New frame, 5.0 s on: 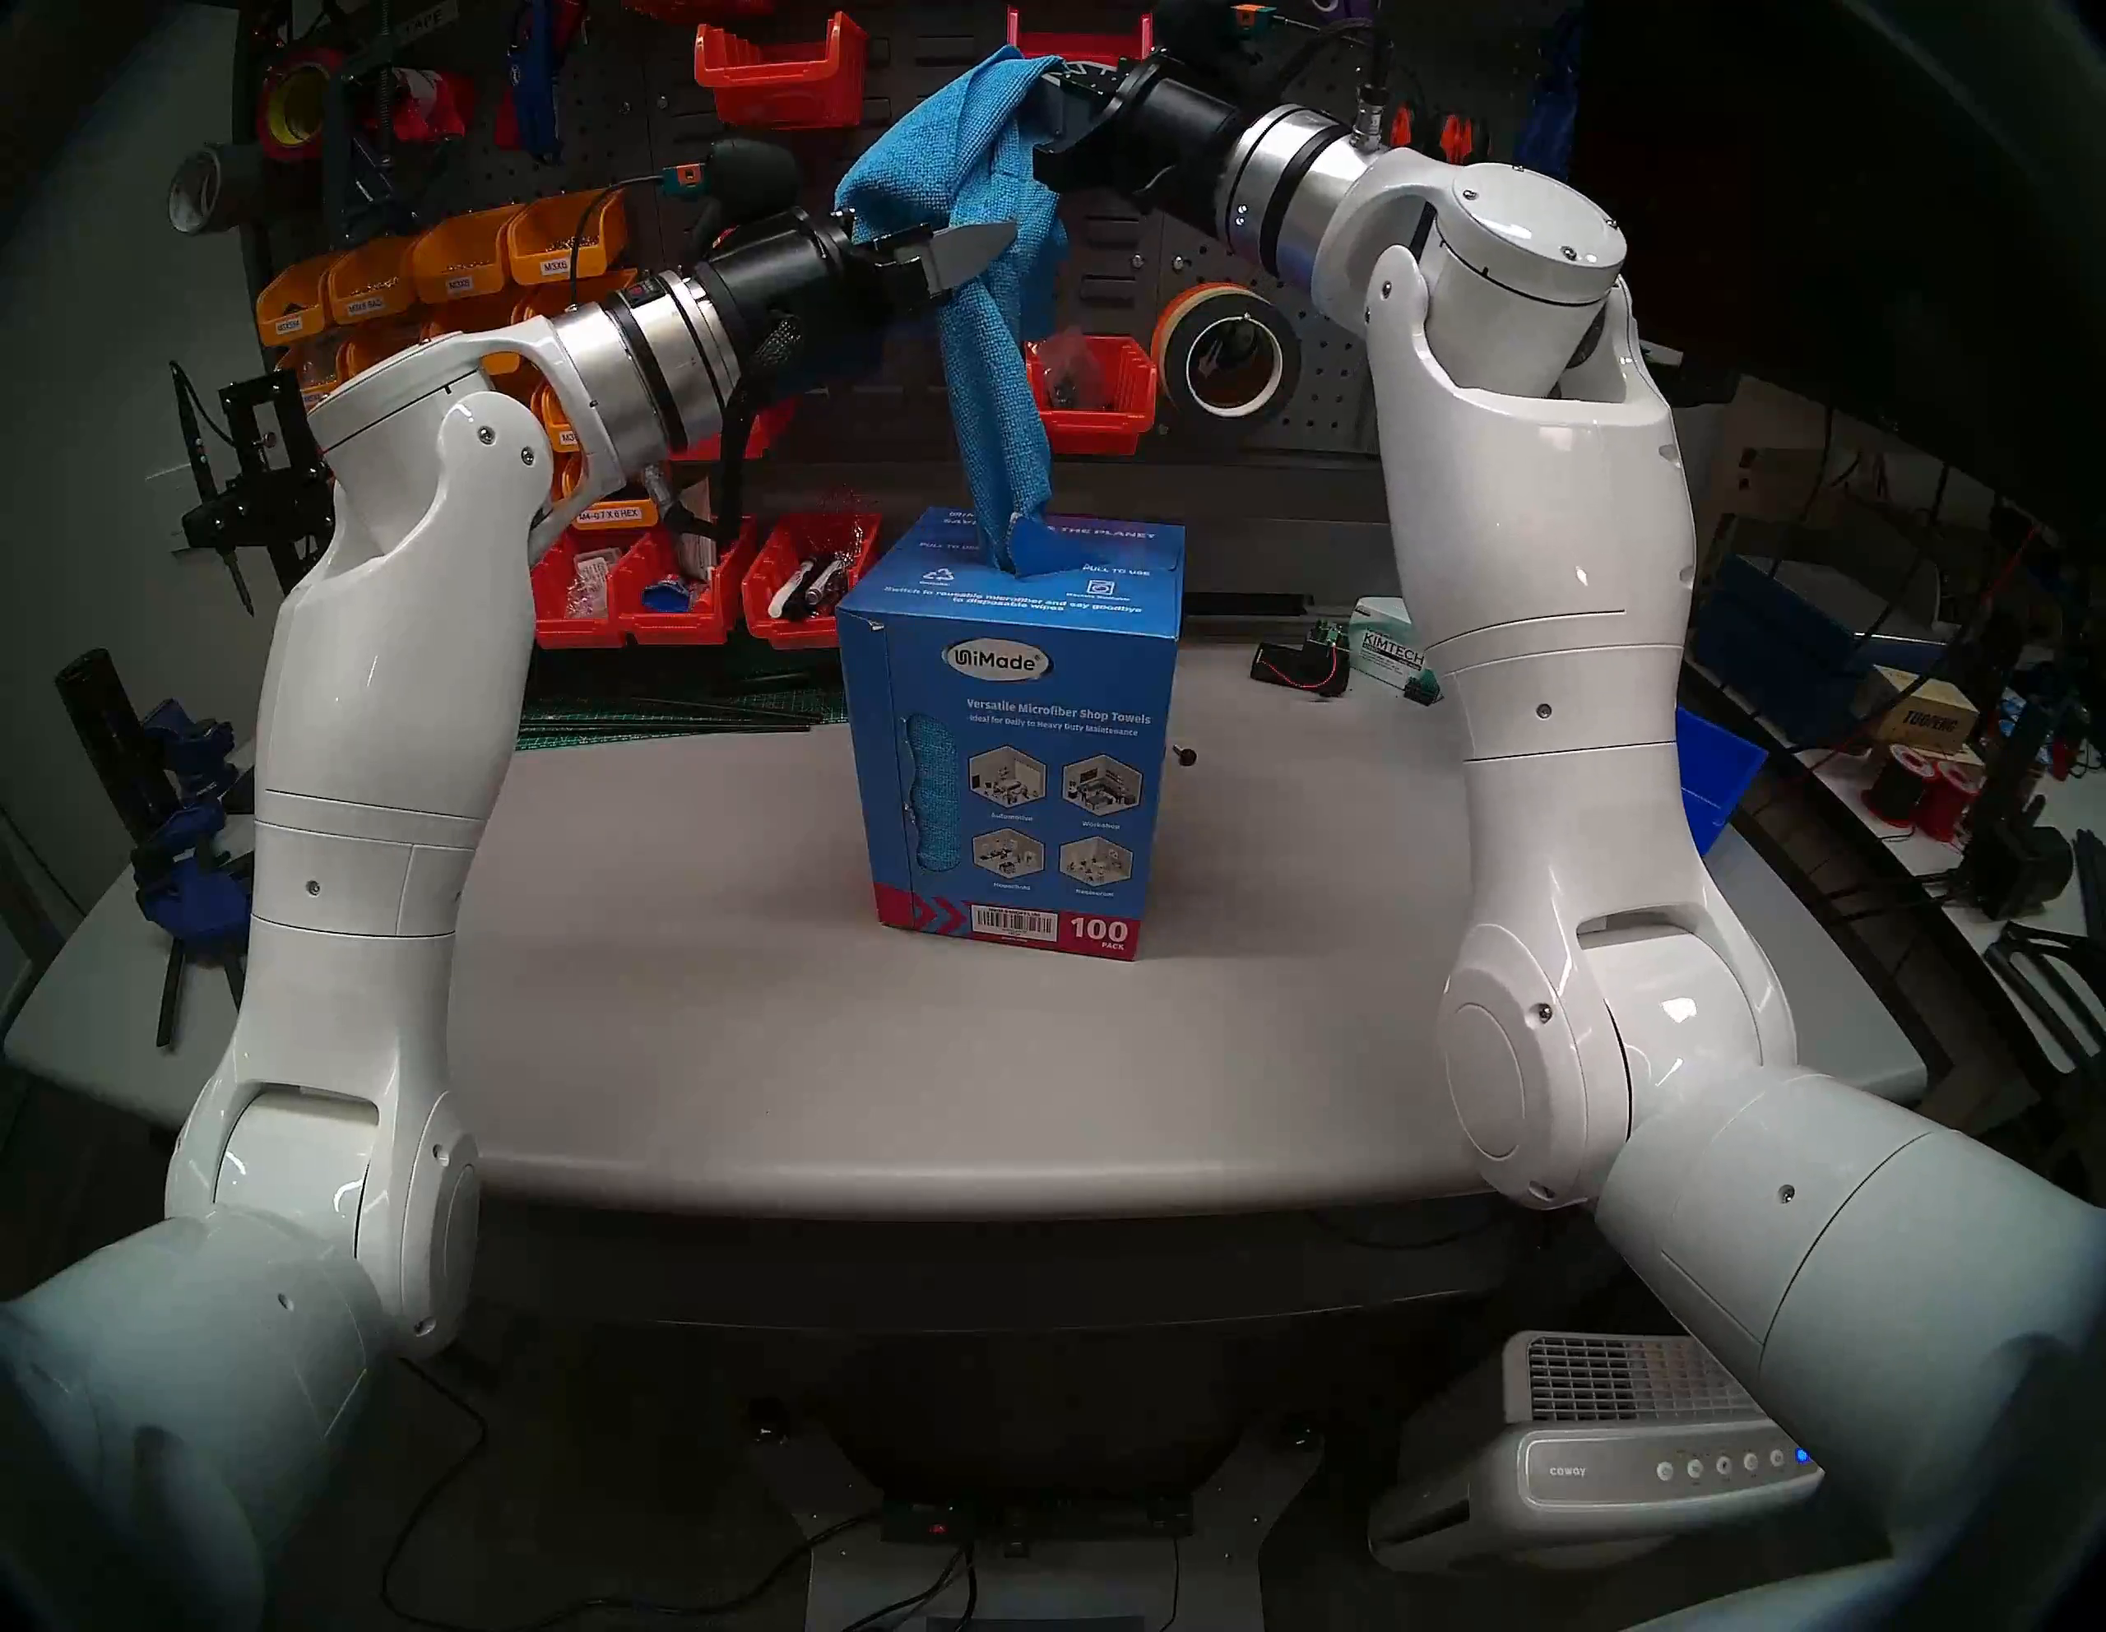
blue shop towel: (954, 178) (967, 158) (984, 145) (1029, 141) (1042, 115) (1068, 55) (1078, 25) (1089, 40) (1104, 74) (1119, 108) (1134, 139)
blue shop towel: (994, 385) (1004, 382) (1007, 382) (1029, 387) (1037, 378) (1041, 365) (1043, 365) (1043, 368) (1042, 381) (1041, 394) (1045, 413)
robot's left gripper: (953, 247)/(956, 246) (960, 245)/(962, 245) (961, 247)/(963, 247) (969, 282)/(972, 282) stops
robot's right gripper: (1081, 82)/(1078, 83) (1109, 62)/(1107, 63) (1123, 40)/(1121, 42) (1141, 17)/(1139, 18) outside outside outside outside outside outside outside

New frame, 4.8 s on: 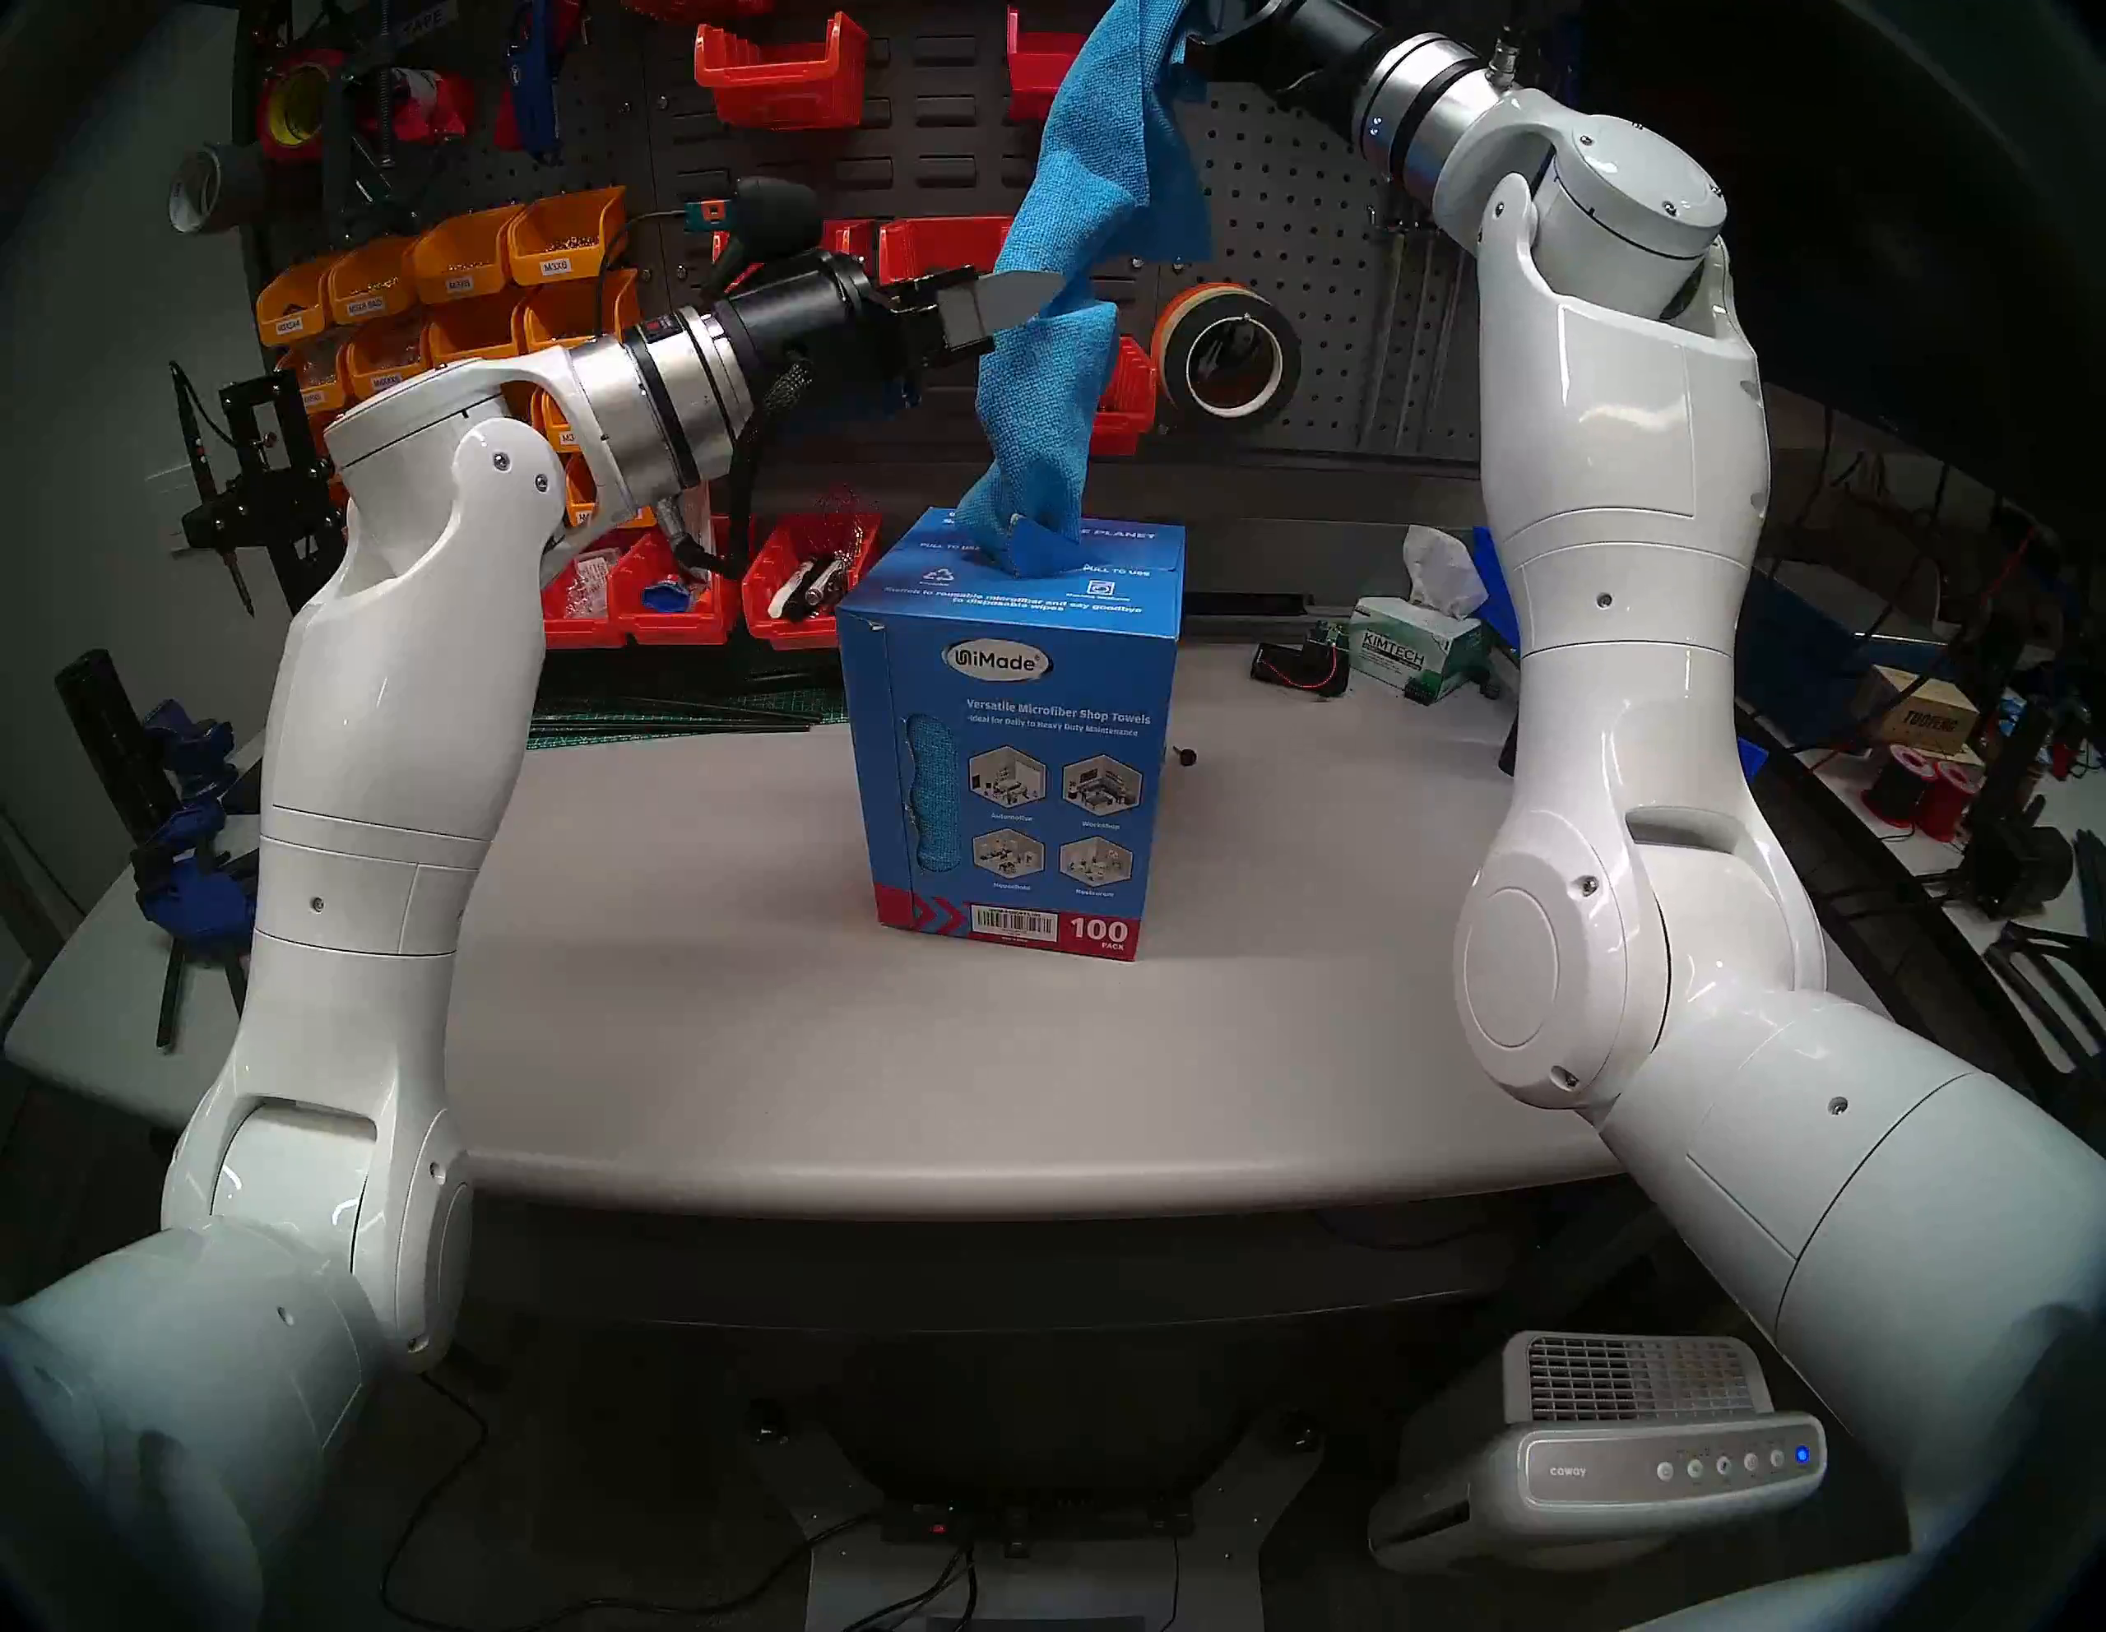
blue shop towel: (1129, 128) (1142, 155) (1145, 161) (1213, 272) (1248, 409) (1259, 547) (1302, 634) (1319, 707) (1301, 754) (1286, 786) (1273, 808)
blue shop towel: (1040, 401) (1053, 431) (1046, 500) stops
robot's left gripper: (977, 291)/(980, 291) (921, 285)/(984, 279) (848, 238)/(908, 229) (808, 206)/(866, 192) (795, 184)/(851, 169) (786, 187)/(842, 171) (778, 191)/(835, 173) (787, 189)/(845, 171) (784, 192)/(842, 172) (786, 190)/(844, 171) (778, 179)/(835, 155)
robot's right gripper: outside (1246, 6)/(1243, 7) (1277, 27)/(1274, 27) (1356, 110)/(1353, 111) (1350, 322)/(1348, 324) (1360, 467)/(1358, 469) (1450, 510)/(1448, 512) (1399, 576)/(1398, 578) (1390, 612)/(1388, 615) (1439, 607)/(1391, 688) (1444, 590)/(1403, 671)

